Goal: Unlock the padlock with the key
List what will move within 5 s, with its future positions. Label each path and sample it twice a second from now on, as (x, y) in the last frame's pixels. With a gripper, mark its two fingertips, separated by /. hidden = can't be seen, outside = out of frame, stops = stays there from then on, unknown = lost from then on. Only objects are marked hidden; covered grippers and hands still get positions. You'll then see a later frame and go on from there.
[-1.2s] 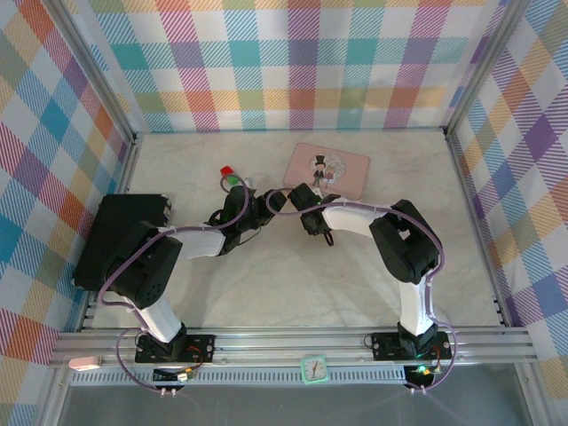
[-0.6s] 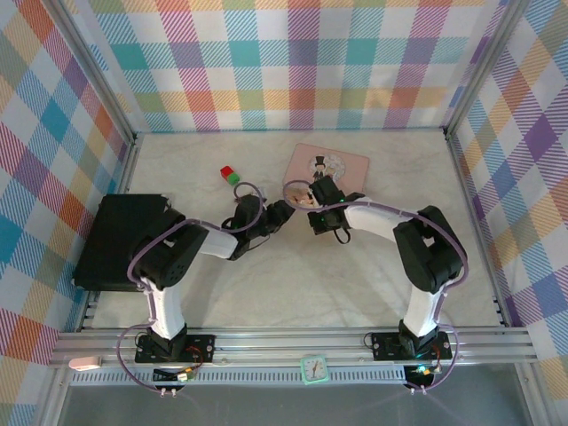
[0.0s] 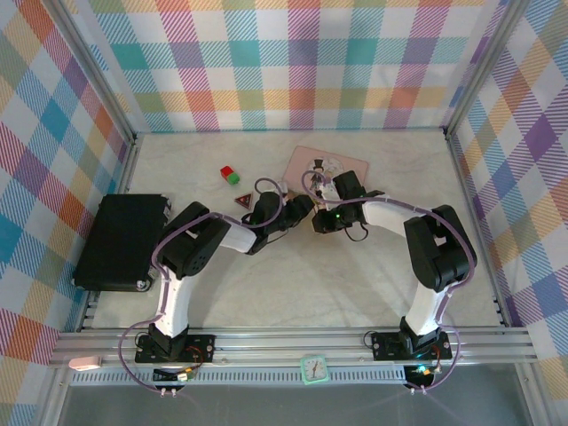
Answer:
pink illustrated case: (324, 178) (326, 179) (326, 179) (321, 179) (315, 180) (309, 180) (312, 180) (315, 181) (321, 182) (326, 184) (327, 184)
brass padlock with key: (317, 216) (318, 215) (320, 215) (319, 217) (316, 217) (313, 217) (311, 217) (311, 216) (308, 215) (300, 216) (294, 234)
robot's left gripper: (309, 208)/(315, 202) (319, 205)/(319, 205) (318, 205)/(319, 205) (316, 204)/(316, 204) (310, 203)/(310, 203) (303, 204)/(303, 204) (301, 203)/(301, 203) (300, 202)/(300, 202) (295, 196)/(295, 196) (289, 198)/(289, 198) (290, 210)/(290, 210)
robot's right gripper: (314, 227)/(316, 227) (316, 228)/(319, 227) (317, 212)/(332, 210) (352, 200)/(374, 210) (349, 191)/(367, 206) (347, 193)/(362, 208) (352, 192)/(369, 207) (341, 183)/(357, 197) (354, 195)/(364, 210) (356, 193)/(370, 211) (359, 185)/(384, 199)

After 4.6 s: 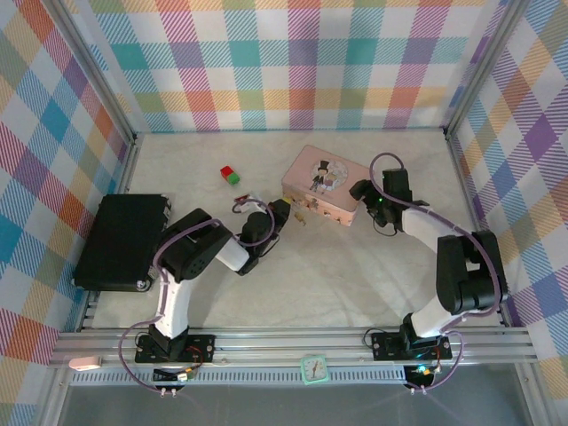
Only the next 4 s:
brass padlock with key: (298, 216) (292, 239) (284, 258) (286, 264) (291, 266) stops
robot's left gripper: (286, 200)/(286, 200) (291, 218)/(291, 218) (283, 243)/(284, 243) (282, 248)/(292, 246) (255, 221)/(274, 216) (183, 203)/(206, 194) (163, 224)/(186, 216) (176, 213)/(199, 209) (175, 211)/(205, 207)
robot's right gripper: (356, 192)/(372, 210) (359, 191)/(385, 203) (360, 204)/(387, 215) (365, 206)/(393, 217) (387, 211)/(418, 218) (384, 202)/(413, 207) (380, 205)/(409, 207) stops

